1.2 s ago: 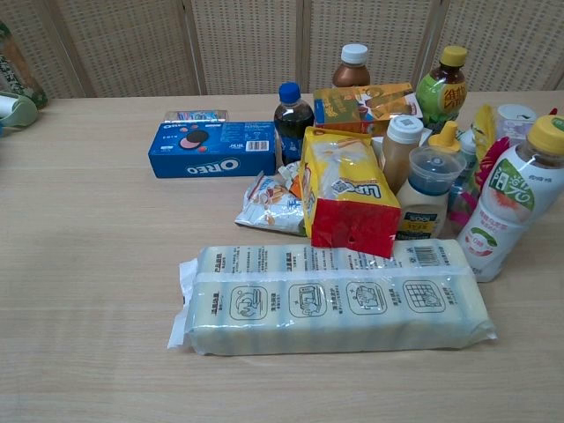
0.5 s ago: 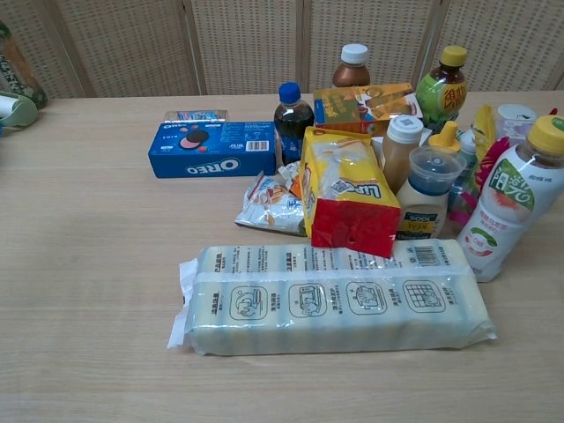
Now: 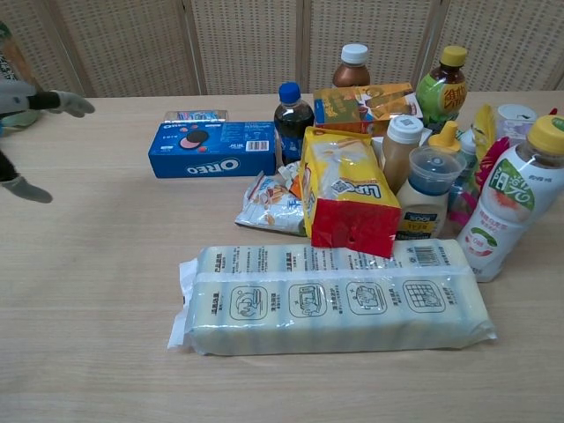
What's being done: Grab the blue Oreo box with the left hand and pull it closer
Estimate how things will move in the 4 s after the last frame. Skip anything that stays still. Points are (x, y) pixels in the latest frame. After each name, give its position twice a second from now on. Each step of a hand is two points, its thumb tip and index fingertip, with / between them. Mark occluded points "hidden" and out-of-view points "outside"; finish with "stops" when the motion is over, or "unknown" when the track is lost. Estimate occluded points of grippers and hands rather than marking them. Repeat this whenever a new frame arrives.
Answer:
blue Oreo box: (212, 150) (212, 150) (210, 154) (185, 182) (149, 223) (147, 226) (147, 224) (144, 163) (137, 31)
small white snack bag: (274, 207) (274, 207) (274, 209) (274, 226) (276, 249) stops
long plastic-wrapped sponge pack: (333, 298) (333, 298) (333, 298) (334, 305) (335, 315) stops
left robot hand: (51, 199)/(93, 110) (162, 189)/(191, 120) (186, 205)/(212, 145) (165, 226)/(197, 172) (126, 240)/(164, 184) (135, 227)/(160, 153) (148, 254)/(167, 182) (149, 191)/(161, 126) (148, 55)/(145, 0)

